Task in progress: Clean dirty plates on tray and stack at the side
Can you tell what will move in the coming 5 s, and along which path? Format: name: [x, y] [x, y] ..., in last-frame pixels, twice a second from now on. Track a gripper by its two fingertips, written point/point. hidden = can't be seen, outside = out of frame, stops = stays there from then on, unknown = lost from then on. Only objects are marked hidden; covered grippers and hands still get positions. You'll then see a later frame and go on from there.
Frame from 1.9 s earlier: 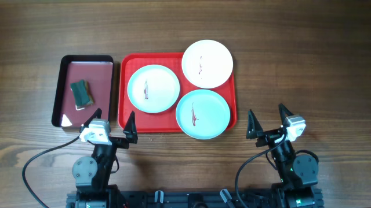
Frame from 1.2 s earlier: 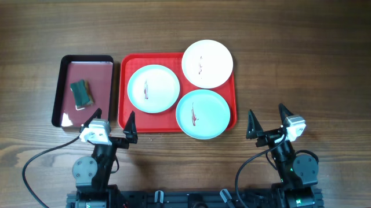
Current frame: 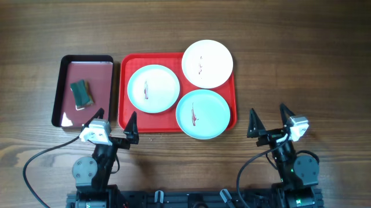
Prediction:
green and yellow sponge: [82, 94] [82, 94] [82, 94] [82, 94] [82, 94] [82, 95] [82, 96] [78, 92] [73, 88] [74, 88] [118, 84]
robot's left gripper: [104, 109]/[133, 112] [93, 92]/[126, 94] [83, 87]/[117, 80] [74, 86]/[103, 73] [73, 84]/[102, 71] [69, 98]/[96, 86] [73, 102]/[94, 92] [78, 89]/[78, 89] [72, 85]/[72, 85] [73, 85]/[73, 85] [131, 83]/[131, 83]
robot's right gripper: [252, 108]/[281, 104] [262, 105]/[296, 90] [231, 48]/[258, 46] [166, 72]/[182, 70] [176, 86]/[181, 85] [177, 84]/[177, 84] stops

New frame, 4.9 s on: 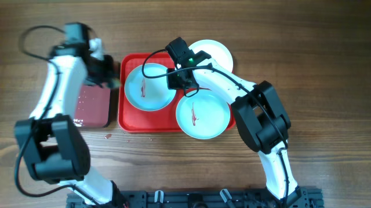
green and yellow sponge: [112, 82] [141, 90] [146, 89] [151, 87] [154, 89] [156, 94] [159, 98] [133, 78] [101, 64] [53, 72] [50, 74]
light blue plate: [150, 87] [150, 87] [150, 89] [149, 90] [149, 91] [149, 92] [149, 92] [149, 93] [148, 90] [138, 77] [109, 74]
robot's left gripper: [112, 78]/[112, 78] [141, 87]/[141, 87] [152, 92]/[152, 91] [161, 85]/[161, 85] [144, 99]/[144, 99] [142, 90]/[142, 90] [162, 100]/[162, 100] [132, 93]/[132, 93] [75, 57]/[75, 57] [47, 68]/[48, 68] [49, 70]/[49, 70]
robot's right gripper: [175, 85]/[175, 85] [174, 85]/[175, 85] [174, 86]/[174, 86] [173, 87]/[173, 87] [173, 88]/[173, 88] [173, 88]/[173, 88] [173, 88]/[173, 88] [173, 88]/[173, 88] [176, 89]/[177, 89] [162, 63]/[162, 63] [129, 54]/[129, 54]

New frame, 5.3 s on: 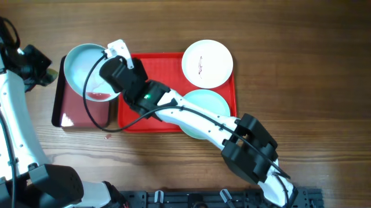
green and yellow sponge: [49, 75] [46, 74] [38, 68] [29, 60] [43, 57] [83, 61] [124, 69] [128, 71] stops
light blue plate: [92, 72] [83, 76] [78, 72] [85, 60] [130, 46] [219, 67] [264, 86] stops
mint green plate: [203, 114] [203, 114] [203, 114] [203, 114] [203, 114] [203, 114] [203, 114] [205, 114] [210, 113] [207, 113] [177, 108]
robot's left gripper: [43, 73]/[43, 73] [40, 74]/[40, 73] [26, 66]/[27, 66] [26, 62]/[26, 62] [37, 59]/[38, 59] [96, 61]/[96, 61] [120, 63]/[120, 63] [127, 65]/[127, 65] stops
robot's right gripper: [119, 61]/[120, 61] [99, 61]/[99, 60] [96, 51]/[96, 50] [93, 51]/[93, 51] [146, 31]/[146, 31] [272, 61]/[272, 61] [284, 84]/[291, 89] [223, 111]/[230, 112] [236, 97]/[243, 98] [232, 115]/[235, 115] [202, 105]/[202, 105]

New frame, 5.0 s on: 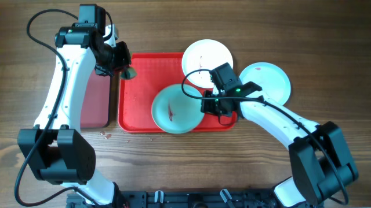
green and yellow sponge: [128, 72] [128, 73] [140, 95] [148, 105] [157, 102] [150, 107] [150, 110] [151, 97] [140, 91] [126, 85] [123, 84]
mint green plate: [178, 109] [162, 104] [159, 101] [158, 102] [157, 103] [156, 105] [153, 104] [154, 104] [162, 100] [179, 89] [184, 85]
robot's left gripper: [127, 67]/[127, 67] [127, 67]/[127, 67] [139, 92]/[139, 92] [148, 102]/[148, 102] [152, 87]/[152, 87] [156, 112]/[156, 112] [135, 105]/[135, 105] [163, 95]/[163, 95] [150, 106]/[150, 106] [117, 77]/[118, 77] [125, 80]/[125, 80]
robot's right gripper: [204, 107]/[204, 107] [183, 103]/[188, 103] [184, 100]/[184, 100] [182, 101]/[182, 101] [182, 101]/[182, 101] [181, 101]/[182, 101] [178, 103]/[178, 103] [180, 102]/[180, 102] [179, 105]/[179, 105] [203, 88]/[203, 87] [204, 63]/[204, 63]

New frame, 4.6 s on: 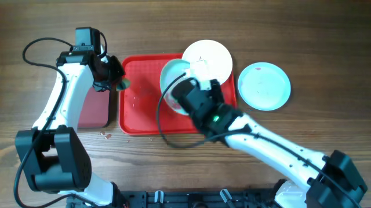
green and yellow sponge: [122, 84] [124, 84] [126, 84] [126, 84] [126, 84] [126, 84] [126, 84] [126, 84] [126, 84] [126, 84] [132, 86]
mint green plate: [183, 87] [184, 85] [186, 83] [176, 99] [228, 90] [267, 79] [266, 82] stops
white plate: [207, 64] [207, 64] [207, 64] [207, 64] [207, 64] [207, 64] [207, 64] [193, 78] [173, 99] [171, 94] [168, 90]
robot's right gripper: [204, 79]/[204, 79] [207, 59]/[207, 59] [194, 76]/[194, 76] [181, 92]/[181, 92] [258, 75]/[258, 75] [287, 99]/[292, 104] [232, 69]/[242, 74] [217, 83]/[219, 84] [186, 87]/[198, 87] [191, 85]/[191, 85] [191, 89]/[192, 90]

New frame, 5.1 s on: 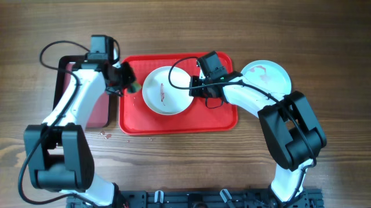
green and yellow sponge: [133, 87] [158, 96] [160, 99] [162, 103] [164, 103] [160, 96] [162, 97] [155, 99] [164, 100] [153, 112] [143, 92]
white plate: [168, 90] [168, 91] [168, 94] [168, 96] [166, 92] [167, 94] [164, 99] [161, 101] stops
robot's left gripper: [130, 83]/[130, 83] [158, 92]/[158, 92] [165, 82]/[165, 82] [168, 103]/[168, 103] [163, 99]/[163, 99] [163, 87]/[164, 87] [164, 96]/[164, 96] [153, 98]/[153, 98] [185, 102]/[185, 102] [144, 106]/[144, 106] [176, 92]/[176, 92]
robot's right gripper: [192, 90]/[193, 90] [192, 91]/[193, 91] [193, 90]/[193, 90] [191, 91]/[192, 91] [191, 91]/[191, 91] [193, 96]/[193, 96] [188, 102]/[188, 102] [185, 102]/[185, 102] [188, 101]/[188, 101] [185, 101]/[185, 101] [189, 98]/[189, 98]

